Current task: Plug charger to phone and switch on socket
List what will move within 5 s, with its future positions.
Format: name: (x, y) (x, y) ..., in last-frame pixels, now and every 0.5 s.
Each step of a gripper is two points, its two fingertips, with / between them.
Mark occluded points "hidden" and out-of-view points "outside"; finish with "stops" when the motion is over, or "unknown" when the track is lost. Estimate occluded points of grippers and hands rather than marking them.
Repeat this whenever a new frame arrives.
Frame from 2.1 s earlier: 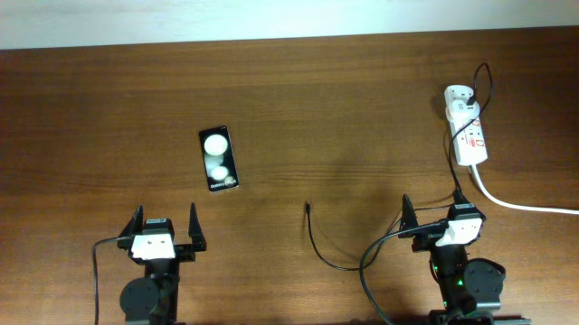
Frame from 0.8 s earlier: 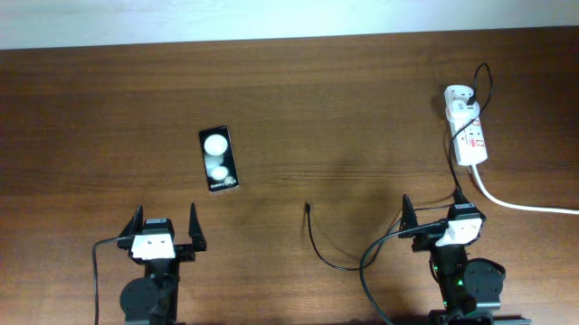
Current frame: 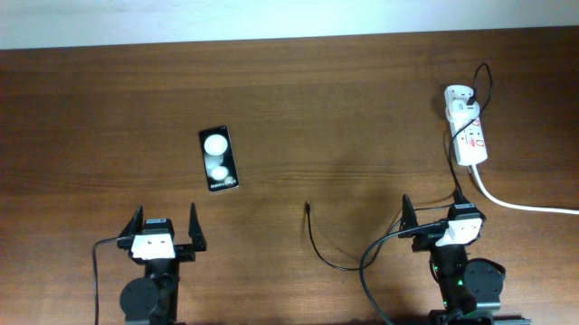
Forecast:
robot's left gripper: (142, 209)/(192, 205) (129, 202)/(183, 199) (138, 143)/(188, 142) (139, 143)/(189, 143) (139, 143)/(189, 143) (139, 144)/(189, 144) (139, 145)/(189, 145) (162, 152)/(207, 154) (176, 152)/(220, 154) (187, 155)/(230, 149) (189, 156)/(231, 147)

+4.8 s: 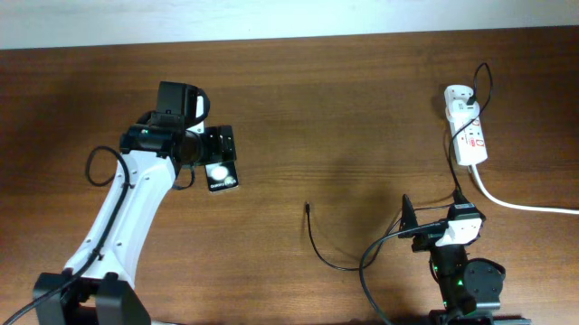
robot's left gripper: (187, 155)/(230, 147) (186, 160)/(229, 152) (185, 167)/(228, 156) (195, 166)/(235, 155) (194, 166)/(234, 154) (194, 161)/(233, 151) (197, 157)/(235, 148) (198, 155)/(236, 145) (201, 160)/(238, 151) (206, 163)/(243, 155) (210, 162)/(240, 156)

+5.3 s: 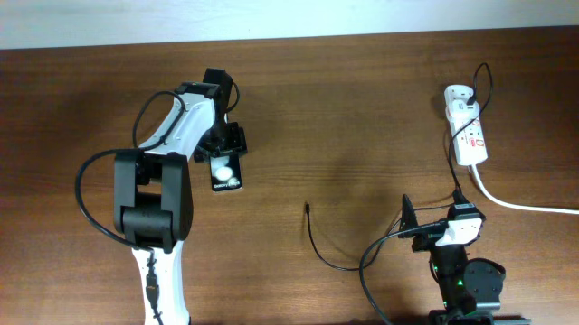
black Galaxy smartphone: (223, 159) (223, 159) (223, 153) (272, 144) (287, 120) (287, 114) (285, 114) (285, 112) (285, 107) (298, 93) (311, 79)
robot's left gripper: (211, 162)/(239, 156) (211, 162)/(239, 156) (210, 156)/(238, 151) (261, 150)/(283, 136) (286, 129)/(290, 101) (283, 126)/(284, 93) (283, 126)/(284, 93) (282, 125)/(284, 94) (281, 116)/(285, 90) (280, 109)/(285, 84) (294, 86)/(298, 57)
robot's right gripper: (406, 196)/(454, 191) (406, 196)/(454, 191) (406, 196)/(454, 191) (406, 196)/(454, 191) (406, 196)/(454, 191) (406, 196)/(454, 191) (406, 196)/(454, 191) (406, 196)/(454, 191) (408, 192)/(457, 187) (361, 129)/(399, 115) (344, 118)/(378, 100)

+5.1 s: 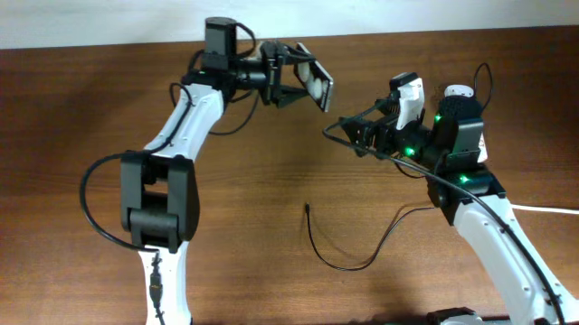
black Galaxy smartphone: (314, 77) (344, 86) (364, 90) (373, 95) (379, 95) (379, 95) (378, 95) (373, 91) (370, 86) (363, 84) (357, 86)
robot's left gripper: (308, 89)/(312, 59) (346, 99)/(355, 70) (358, 104)/(367, 76) (365, 110)/(376, 82) (372, 111)/(383, 83) (370, 113)/(383, 80) (330, 96)/(339, 56) (307, 81)/(313, 44) (333, 79)/(341, 43) (349, 80)/(357, 40) (352, 76)/(359, 35)
robot's right gripper: (342, 119)/(376, 103) (342, 119)/(376, 103) (352, 111)/(384, 104) (356, 111)/(381, 107) (362, 109)/(379, 107) (377, 106)/(377, 106) (385, 104)/(385, 104) (374, 99)/(374, 100) (372, 88)/(372, 89) (365, 87)/(365, 87) (354, 90)/(354, 90)

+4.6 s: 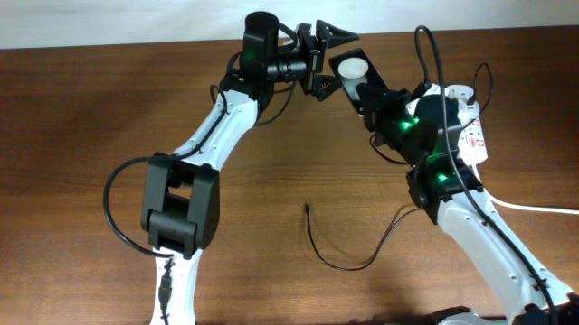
black Galaxy smartphone: (361, 84) (356, 87) (356, 85) (356, 84) (326, 74) (257, 78) (246, 77) (239, 75) stops
robot's left gripper: (349, 78)/(357, 38) (352, 74)/(359, 36) (353, 64)/(356, 46) (355, 56)/(355, 54) (332, 49)/(333, 48) (268, 47)/(268, 46) (255, 46)/(255, 45) (248, 43)/(248, 41) (243, 41)/(243, 40) stops
robot's right gripper: (361, 88)/(361, 88) (354, 90)/(354, 90) (351, 91)/(351, 92) (352, 87)/(352, 88) (352, 70)/(352, 107) (329, 99)/(353, 120) (322, 190)/(362, 187) (308, 201)/(351, 192) (285, 206)/(326, 200) (296, 219)/(329, 214) (302, 218)/(316, 216)

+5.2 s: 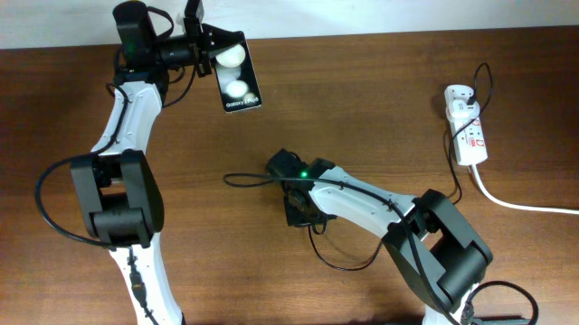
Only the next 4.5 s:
black Galaxy smartphone: (235, 72) (228, 71) (222, 70) (217, 68) (219, 67) (222, 65) (222, 62) (222, 59) stops
black charger cable: (401, 218) (391, 197) (381, 177) (372, 160) (370, 154) (369, 148) (370, 146) (371, 144) stops
robot's left gripper: (243, 41)/(243, 40) (243, 41)/(243, 40) (221, 38)/(221, 37) (221, 38)/(221, 36) (220, 34)/(220, 33) (225, 35)/(224, 34) (226, 29)/(225, 28) (224, 24)/(224, 23) stops
robot's right gripper: (306, 218)/(313, 217) (308, 216)/(308, 216) (262, 200)/(262, 200) (236, 136)/(236, 136) (233, 117)/(233, 117) (233, 116)/(233, 116) (236, 116)/(236, 116) stops

